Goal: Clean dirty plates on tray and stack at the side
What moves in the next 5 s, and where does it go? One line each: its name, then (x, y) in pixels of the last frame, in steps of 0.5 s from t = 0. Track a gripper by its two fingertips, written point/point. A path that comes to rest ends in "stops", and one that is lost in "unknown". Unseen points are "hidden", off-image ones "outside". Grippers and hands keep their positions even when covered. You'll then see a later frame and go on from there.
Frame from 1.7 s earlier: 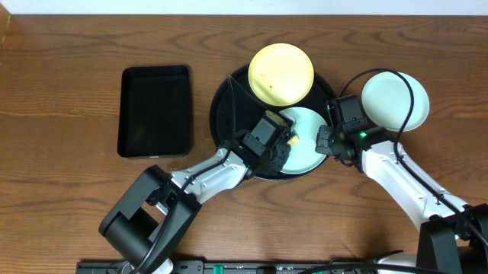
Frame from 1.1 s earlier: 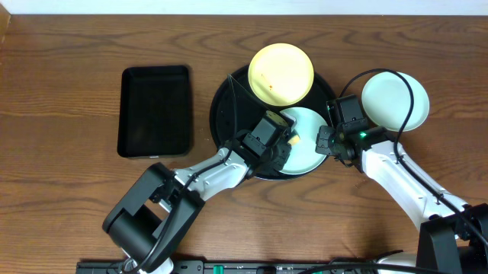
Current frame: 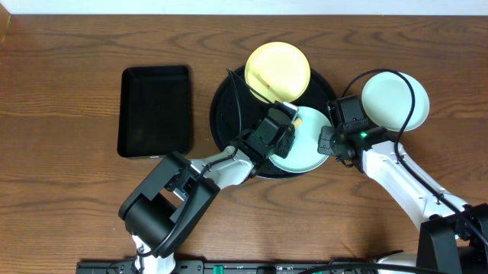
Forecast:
pale green plate: (298, 139) (297, 141) (296, 112) (296, 76) (291, 89) (349, 89) (393, 94) (394, 100) stops
green and yellow sponge: (288, 120) (282, 91) (237, 104) (182, 128) (185, 129) (185, 130) (185, 130) (185, 131) stops
robot's left gripper: (285, 128)/(287, 129) (293, 98)/(294, 99) (200, 107)/(202, 107) (182, 129)/(184, 129) (185, 129)/(186, 129) (185, 131)/(187, 130) (185, 131)/(187, 131) (183, 132)/(185, 131) (183, 135)/(185, 134) stops
robot's right gripper: (332, 142)/(332, 142) (330, 142)/(330, 142) (331, 116)/(331, 116) (322, 85)/(322, 85) (308, 90)/(308, 90) (382, 85)/(382, 85) (426, 93)/(436, 100) (391, 61)/(409, 63) (295, 39)/(314, 29) (293, 48)/(308, 41) (297, 61)/(307, 56)

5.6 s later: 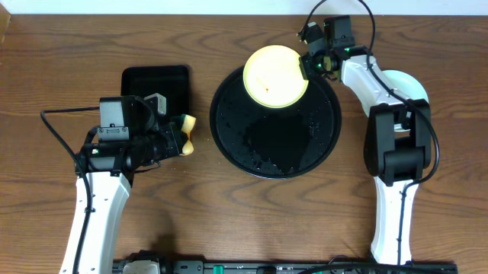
yellow plate: (275, 76) (302, 100) (322, 123) (318, 134) (318, 134) (316, 133) (316, 125) (312, 108) (303, 107) (303, 116) (293, 122)
green and yellow sponge: (184, 135) (184, 135) (184, 135) (184, 135) (184, 135) (184, 135) (184, 135) (181, 109) (196, 98) (246, 97) (268, 111)
robot's left gripper: (183, 136)/(185, 135) (183, 136)/(185, 135) (183, 136)/(185, 136) (183, 136)/(185, 136) (183, 137)/(185, 136) (183, 137)/(185, 136) (183, 135)/(185, 135) (181, 107)/(183, 107) (195, 100)/(197, 100) (244, 97)/(246, 98) (272, 117)/(274, 117)
robot's right gripper: (304, 63)/(304, 63) (357, 77)/(357, 77) (355, 119)/(355, 119) (348, 128)/(357, 130) (344, 134)/(352, 136) (345, 136)/(348, 137) (351, 124)/(351, 124) (347, 106)/(347, 106) (332, 108)/(332, 108) (337, 121)/(337, 121) (321, 127)/(321, 127)

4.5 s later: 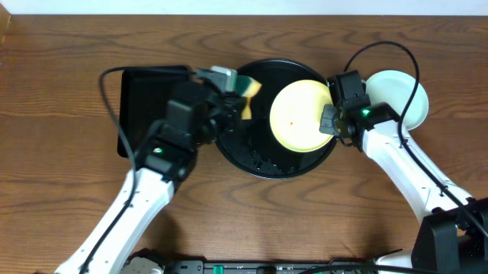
yellow plate: (303, 116) (293, 122) (288, 126) stops
green and yellow sponge: (246, 97) (268, 111) (275, 117) (271, 121) (277, 127) (279, 126) (279, 126) (279, 125) (278, 120) (275, 115) (273, 109)
robot's left gripper: (244, 97)/(246, 98) (272, 117)/(274, 117) (272, 118)/(274, 119) (271, 126)/(273, 127) (279, 132)/(281, 132) (276, 131)/(278, 132) (277, 132)/(278, 133) (278, 130)/(279, 131) (279, 124)/(280, 125) (272, 118)/(273, 118) (272, 111)/(274, 111)
robot's right gripper: (337, 121)/(337, 121) (321, 127)/(321, 127) (318, 130)/(318, 130) stops

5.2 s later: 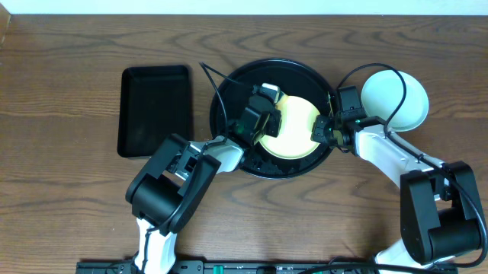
yellow plate: (290, 128) (289, 127) (288, 127) (288, 127) (294, 104) (305, 82) (313, 89) (320, 95) (398, 90) (399, 98) (396, 100)
green and yellow sponge: (274, 107) (263, 73) (194, 94) (166, 113) stops
robot's left gripper: (273, 104)/(275, 105) (257, 72)/(259, 73) (163, 94)/(165, 94) (155, 106)/(172, 104) (149, 106)/(177, 104) stops
robot's right gripper: (321, 132)/(321, 132) (321, 131)/(321, 131) (321, 130)/(321, 130) (321, 130)/(321, 130) (332, 99)/(332, 99) (329, 84)/(329, 84) (316, 85)/(316, 85) (350, 84)/(350, 84) (448, 100)/(448, 100) (417, 97)/(438, 109) (319, 118)/(347, 109)

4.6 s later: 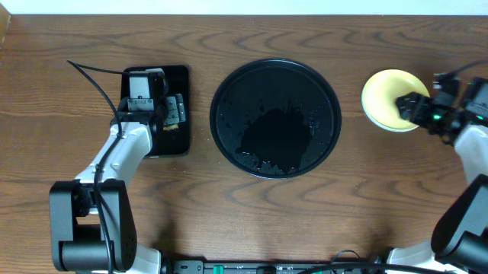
robot's left gripper: (148, 106)/(177, 104) (148, 106)/(177, 104) (148, 106)/(177, 104) (148, 106)/(177, 104) (148, 106)/(177, 104) (148, 106)/(177, 104) (148, 106)/(177, 104) (148, 106)/(177, 104) (148, 106)/(177, 104) (146, 104)/(176, 101) (79, 100)/(128, 95)
robot's right gripper: (394, 101)/(415, 109) (316, 121)/(347, 109) (319, 121)/(351, 109) (308, 124)/(339, 109) (362, 118)/(423, 96) (397, 149)/(457, 149) (358, 153)/(402, 150) (355, 156)/(398, 154) stops

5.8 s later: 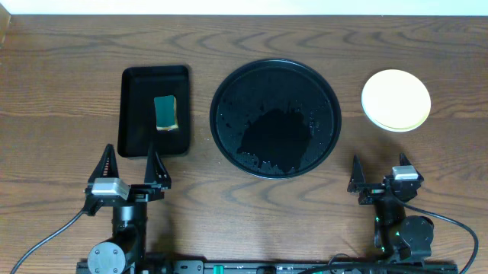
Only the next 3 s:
robot's left gripper: (112, 145)/(152, 144) (131, 149)/(165, 147) (137, 157)/(170, 154) stops

